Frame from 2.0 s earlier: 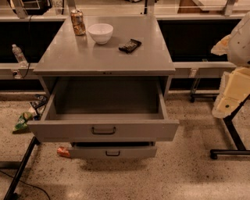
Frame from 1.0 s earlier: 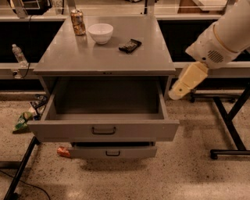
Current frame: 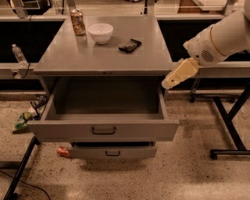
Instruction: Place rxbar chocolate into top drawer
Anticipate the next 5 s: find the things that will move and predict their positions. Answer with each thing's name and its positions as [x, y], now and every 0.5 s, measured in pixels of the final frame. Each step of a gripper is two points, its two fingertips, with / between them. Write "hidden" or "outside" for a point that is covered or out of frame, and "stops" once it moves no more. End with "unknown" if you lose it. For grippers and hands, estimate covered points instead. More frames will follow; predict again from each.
black rxbar chocolate bar: [130, 46] [130, 46] [130, 46] [130, 46] [130, 46] [130, 46] [130, 46] [130, 46] [130, 46] [132, 46] [136, 46]
robot gripper with cream fingers: [164, 86]/[167, 77] [150, 73]/[153, 64] [133, 58]/[136, 50] [131, 55]/[134, 47] [129, 52]/[132, 45] [125, 52]/[128, 45] [121, 52]/[125, 45] [119, 52]/[124, 45] [120, 51]/[126, 44] [122, 50]/[128, 42] [126, 50]/[131, 41]

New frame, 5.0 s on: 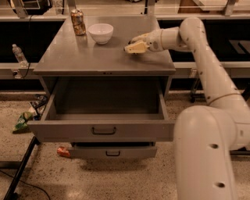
black rxbar chocolate bar: [136, 46] [148, 52] [155, 67] [147, 86] [139, 91] [131, 92] [127, 96] [127, 100] [129, 106] [130, 110] [130, 110]
robot gripper with cream fingers: [126, 50]/[131, 41] [137, 57]/[142, 46] [145, 74]/[149, 60] [137, 93]/[142, 79] [129, 98]/[135, 85] [122, 99]/[128, 86] [118, 103]/[124, 91] [121, 103]/[128, 92] [128, 104]/[135, 94] [135, 98]/[141, 89] [142, 76]/[144, 70]

